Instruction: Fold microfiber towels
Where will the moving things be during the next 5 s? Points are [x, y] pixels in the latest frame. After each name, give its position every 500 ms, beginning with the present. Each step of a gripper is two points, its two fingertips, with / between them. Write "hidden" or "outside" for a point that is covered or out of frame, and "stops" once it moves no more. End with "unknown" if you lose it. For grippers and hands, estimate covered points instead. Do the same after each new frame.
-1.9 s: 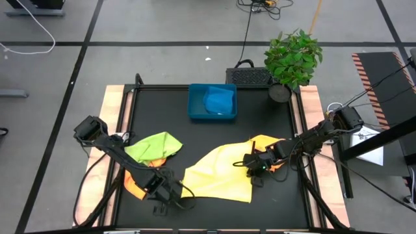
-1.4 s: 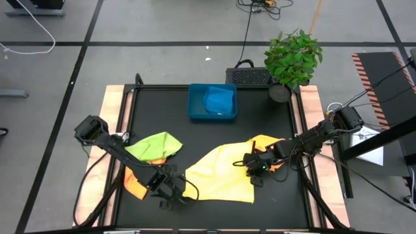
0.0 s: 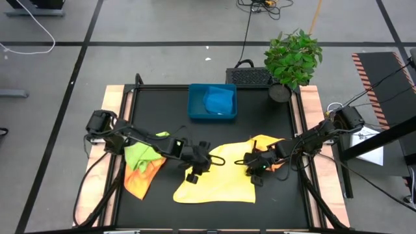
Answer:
orange microfiber towel: [268, 151] [268, 151] [268, 151] [268, 151] [268, 151] [268, 151] [268, 151] [269, 151] [271, 152] [271, 145] [270, 141]
left gripper: [211, 161]/[206, 173] [211, 162]/[207, 172] [211, 159]/[208, 169] [211, 154]/[204, 163] [210, 150]/[201, 156] [208, 153]/[200, 159] [204, 158]/[200, 162] [196, 163]/[193, 166] [192, 166]/[190, 168] stops
right gripper: [246, 160]/[248, 168] [246, 161]/[247, 168] [246, 161]/[247, 168] [246, 161]/[247, 168] [246, 161]/[247, 168] [246, 161]/[247, 168] [246, 161]/[247, 168] [250, 158]/[250, 168] [251, 145]/[252, 156] [253, 140]/[257, 149] [253, 140]/[256, 148]

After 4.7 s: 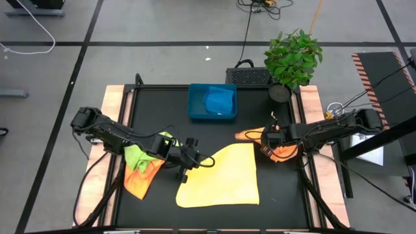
yellow microfiber towel: [222, 179] [222, 179] [224, 177] [227, 172] [228, 172] [228, 172] [228, 171] [227, 169] [227, 166] [225, 168] [224, 170]
left gripper: [192, 166]/[190, 168] [192, 166]/[190, 168] [192, 166]/[190, 168] [192, 166]/[190, 168] [192, 166]/[190, 168] [192, 166]/[190, 168] [192, 165]/[190, 167] [192, 162]/[191, 164] [192, 156]/[191, 158] [192, 158]/[192, 160] [192, 164]/[191, 166]
right gripper: [255, 139]/[259, 147] [252, 141]/[254, 149] [251, 140]/[251, 149] [251, 136]/[250, 143] [249, 136]/[248, 139] [247, 136]/[246, 138] [248, 135]/[247, 137] [248, 132]/[248, 134] [252, 134]/[252, 136] [253, 144]/[253, 146] [254, 156]/[254, 158]

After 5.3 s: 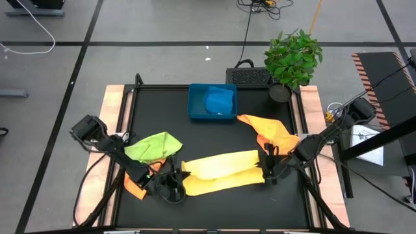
left gripper: [190, 172]/[190, 174] [194, 177]/[194, 179] [194, 182]/[194, 185] [193, 184]/[193, 190] [193, 180]/[193, 187] [190, 177]/[190, 185] [183, 178]/[183, 186] [184, 181]/[184, 185] [188, 179]/[187, 181] [188, 174]/[187, 176] [186, 175]/[185, 177]
right gripper: [255, 163]/[255, 165] [256, 166]/[256, 168] [258, 169]/[258, 172] [259, 171]/[258, 177] [258, 171]/[257, 180] [257, 171]/[256, 179] [256, 166]/[256, 174] [252, 159]/[253, 164] [246, 151]/[247, 154] [248, 159]/[248, 162] [248, 156]/[249, 159]

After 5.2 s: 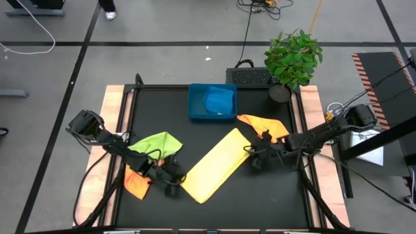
left gripper: [185, 177]/[183, 180] [186, 185]/[185, 186] [185, 181]/[184, 182] [184, 178]/[183, 181] [183, 179]/[182, 184] [182, 180]/[181, 187] [183, 186]/[181, 194] [185, 197]/[183, 202] [190, 199]/[188, 206] [190, 194]/[188, 203] [187, 186]/[185, 196]
right gripper: [248, 150]/[248, 153] [247, 145]/[248, 148] [248, 151]/[248, 154] [246, 152]/[247, 156] [245, 155]/[246, 159] [245, 157]/[245, 162] [243, 162]/[244, 168] [240, 170]/[243, 175] [232, 180]/[236, 187] [224, 186]/[229, 194] [215, 188]/[221, 198]

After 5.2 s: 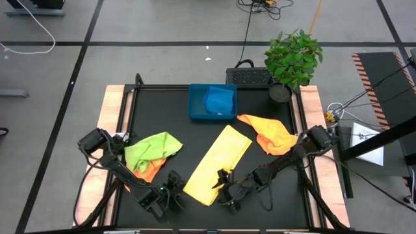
yellow microfiber towel: [217, 165] [217, 165] [217, 165] [218, 166] [219, 166] [220, 166] [220, 165] [220, 167] [221, 174] [222, 179] [223, 178]
left gripper: [186, 183]/[184, 192] [187, 183]/[185, 190] [190, 185]/[187, 187] [190, 187]/[188, 189] [191, 187]/[189, 189] [193, 183]/[192, 185] [194, 182]/[193, 184] [194, 185]/[193, 187] [195, 197]/[194, 199] [199, 200]/[199, 202] [206, 183]/[205, 185]
right gripper: [212, 189]/[218, 200] [211, 193]/[216, 203] [209, 190]/[216, 202] [209, 193]/[216, 203] [209, 195]/[215, 204] [209, 198]/[213, 206] [208, 197]/[211, 203] [211, 198]/[213, 201] [219, 204]/[221, 206] [227, 203]/[229, 205] [232, 188]/[233, 190]

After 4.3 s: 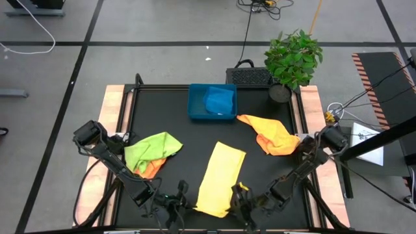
yellow microfiber towel: [221, 179] [222, 178] [224, 177] [224, 175] [225, 175] [227, 176] [229, 175] [232, 175] stops
left gripper: [197, 206]/[196, 208] [203, 190]/[203, 192] [209, 174]/[209, 175] [213, 158]/[212, 160] [216, 153]/[215, 156] [221, 151]/[218, 159] [219, 157]/[216, 166] [217, 163]/[213, 173] [216, 170]/[212, 180] [218, 177]/[213, 187] [220, 181]/[215, 190]
right gripper: [226, 209]/[227, 211] [230, 194]/[231, 196] [234, 179]/[235, 181] [236, 170]/[236, 172] [236, 172]/[236, 174] [239, 171]/[239, 174] [243, 171]/[243, 173] [247, 170]/[247, 173] [249, 167]/[250, 171] [244, 159]/[244, 166] [238, 154]/[236, 160]

